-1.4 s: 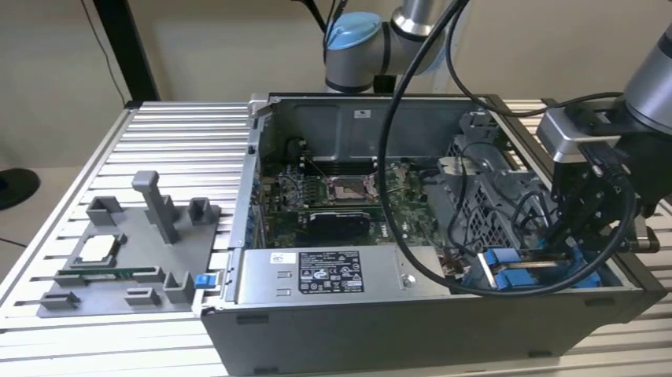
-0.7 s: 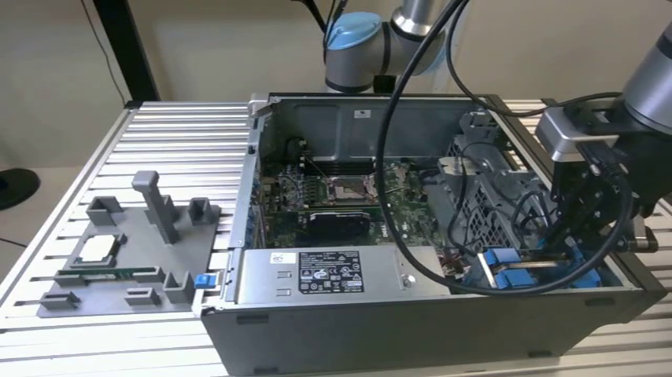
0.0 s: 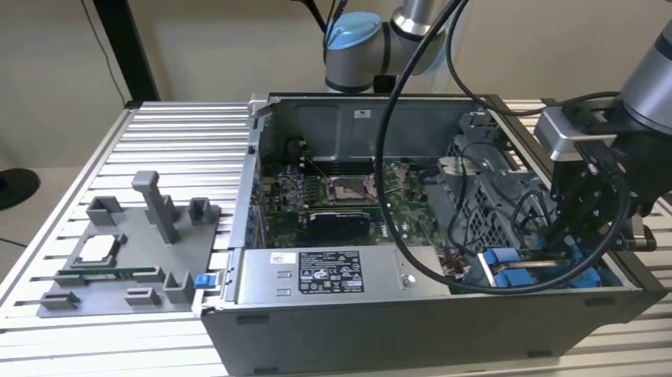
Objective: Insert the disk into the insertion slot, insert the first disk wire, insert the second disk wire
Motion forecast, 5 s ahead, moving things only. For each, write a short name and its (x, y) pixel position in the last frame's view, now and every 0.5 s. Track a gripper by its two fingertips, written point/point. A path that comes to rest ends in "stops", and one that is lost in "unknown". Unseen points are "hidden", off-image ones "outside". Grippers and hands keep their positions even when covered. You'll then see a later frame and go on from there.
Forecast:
gripper: (558, 242)/(558, 242) (558, 242)/(558, 242) (557, 243)/(557, 243) (556, 244)/(556, 244) (554, 246)/(554, 246) (551, 239)/(558, 252) (543, 211)/(577, 274) (549, 203)/(584, 266) (557, 191)/(595, 255) (559, 187)/(599, 251) (560, 187)/(599, 251)

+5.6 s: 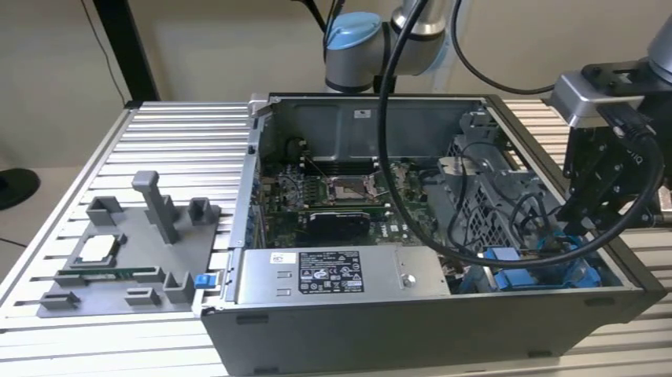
gripper: (560, 188)/(599, 251) (560, 188)/(599, 251) (564, 187)/(604, 251) (573, 187)/(614, 250) (578, 181)/(621, 244) (588, 180)/(634, 243) (589, 180)/(635, 243) (594, 181)/(640, 243) (588, 181)/(631, 242) (584, 184)/(626, 244) (582, 185)/(624, 246)

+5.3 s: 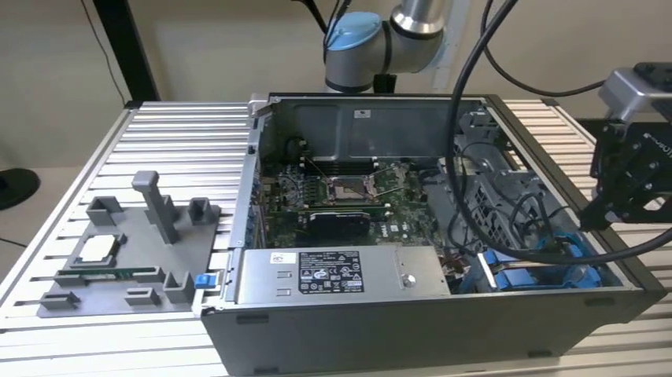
black power cable: (550, 216) (550, 214) (545, 209) (539, 202) (529, 201) (523, 202) (522, 204) (521, 206) stops
gripper: (584, 193)/(617, 241) (591, 218)/(591, 218) (590, 212)/(590, 212) (578, 206)/(578, 206) (562, 204)/(562, 204) (544, 207)/(544, 207) (539, 212)/(539, 212) (548, 212)/(548, 212) (551, 216)/(551, 216) (547, 222)/(547, 222) (543, 227)/(543, 227)

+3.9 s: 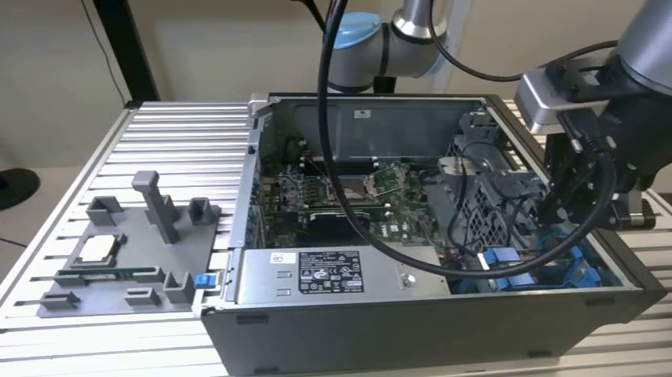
gripper: (551, 215)/(551, 215) (548, 220)/(548, 220) (544, 226)/(544, 226) (542, 229)/(542, 229) (542, 229)/(542, 229) (542, 230)/(542, 230) (546, 230)/(546, 230) (544, 233)/(544, 233) (544, 235)/(544, 235) stops

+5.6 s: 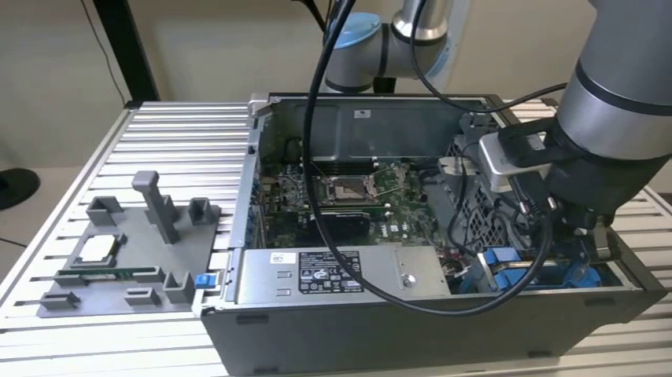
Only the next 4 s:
gripper: (544, 239)/(544, 239) (544, 241)/(544, 241) (545, 241)/(545, 241) (545, 242)/(545, 242) (545, 243)/(545, 243) (544, 244)/(544, 244) (542, 246)/(542, 246) (529, 209)/(561, 276) (535, 198)/(570, 266)

